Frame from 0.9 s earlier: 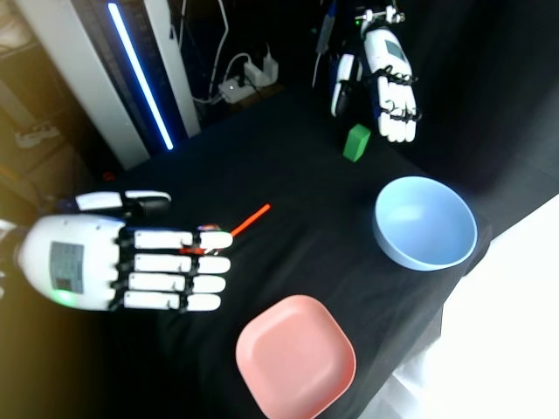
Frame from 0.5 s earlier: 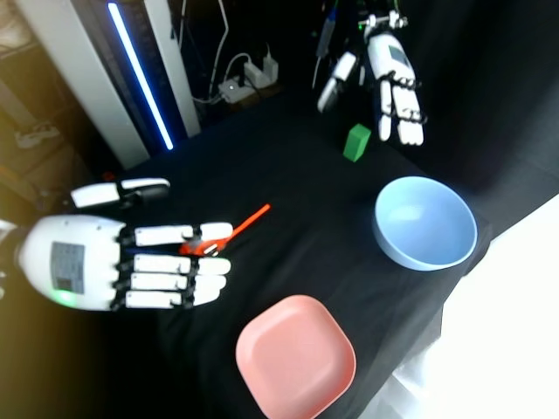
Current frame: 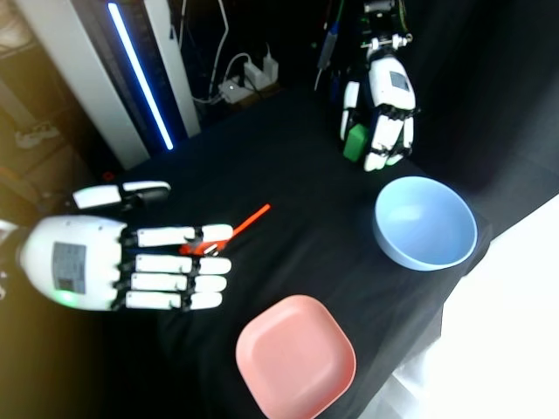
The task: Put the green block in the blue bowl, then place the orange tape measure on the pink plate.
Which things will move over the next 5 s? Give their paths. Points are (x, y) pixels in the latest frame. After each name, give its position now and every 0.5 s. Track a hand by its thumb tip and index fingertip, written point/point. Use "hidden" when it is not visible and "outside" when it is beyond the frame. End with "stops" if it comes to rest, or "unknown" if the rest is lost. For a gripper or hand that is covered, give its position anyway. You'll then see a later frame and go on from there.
green block: (356, 142) (356, 141) (388, 163) (420, 184) (429, 189) (439, 194) (444, 200) (434, 214) (438, 250) (436, 255) (434, 253)
blue bowl: (425, 223) (425, 223) (438, 237) (452, 250) stops
left robot hand: (169, 189)/(233, 231) (171, 189)/(234, 231) (171, 193)/(233, 235) (171, 198)/(232, 238) (172, 198)/(234, 240) (173, 198)/(235, 242) (174, 197)/(237, 243) (176, 197)/(238, 242) (176, 198)/(238, 242) (176, 190)/(238, 232) (166, 194)/(231, 229)
right robot hand: (342, 140)/(368, 169) (344, 139)/(359, 165) (374, 160)/(387, 180) (404, 182)/(415, 195) (411, 187)/(424, 202) (417, 193)/(433, 209) (422, 198)/(442, 216) (418, 200)/(448, 225) (408, 198)/(450, 232) (370, 157)/(420, 191) (332, 106)/(385, 134)

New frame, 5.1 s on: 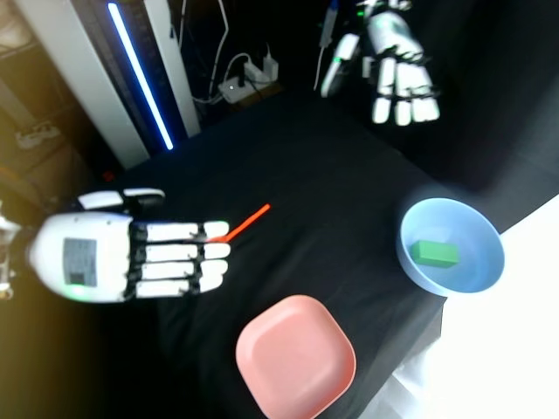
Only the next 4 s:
orange tape measure: (208, 240) (208, 242) (206, 242) (196, 240) (197, 243) (224, 261) (275, 315) (295, 347) (319, 361)
left robot hand: (163, 196)/(229, 229) (178, 205)/(238, 233) (191, 214)/(242, 237) (192, 223)/(226, 241) (197, 230)/(228, 247) (220, 243)/(259, 270) (271, 294)/(322, 333) (290, 280)/(382, 347) (183, 193)/(224, 256)
right robot hand: (324, 96)/(378, 122) (320, 93)/(384, 116) (317, 91)/(388, 111) (318, 90)/(389, 109) (319, 90)/(388, 108) (318, 89)/(388, 109) (317, 89)/(387, 109) (316, 90)/(383, 111) (318, 77)/(394, 86)

